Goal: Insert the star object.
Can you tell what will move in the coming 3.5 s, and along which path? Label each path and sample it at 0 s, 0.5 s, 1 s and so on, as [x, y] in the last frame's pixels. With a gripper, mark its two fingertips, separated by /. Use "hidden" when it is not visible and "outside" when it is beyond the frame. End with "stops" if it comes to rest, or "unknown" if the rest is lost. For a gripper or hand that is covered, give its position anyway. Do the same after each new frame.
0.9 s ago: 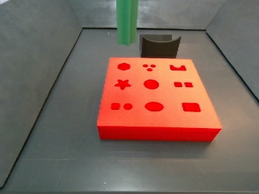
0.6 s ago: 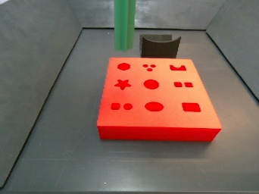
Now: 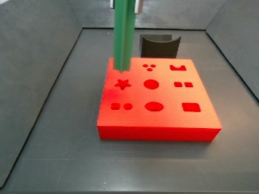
green star peg: [124, 29] [129, 34] [131, 43] [128, 47] [126, 52] [125, 58] [127, 65] [131, 73]
red block with shaped holes: [156, 97] [156, 97] [156, 97] [156, 97] [156, 97] [156, 97] [159, 99] [163, 102]
gripper: [136, 12]/[116, 8] [141, 17]/[122, 13] [143, 27]/[124, 23] [140, 32]/[121, 28] [137, 35]/[118, 31] [136, 43]/[117, 40] [135, 50]/[117, 46] [141, 65]/[124, 60]

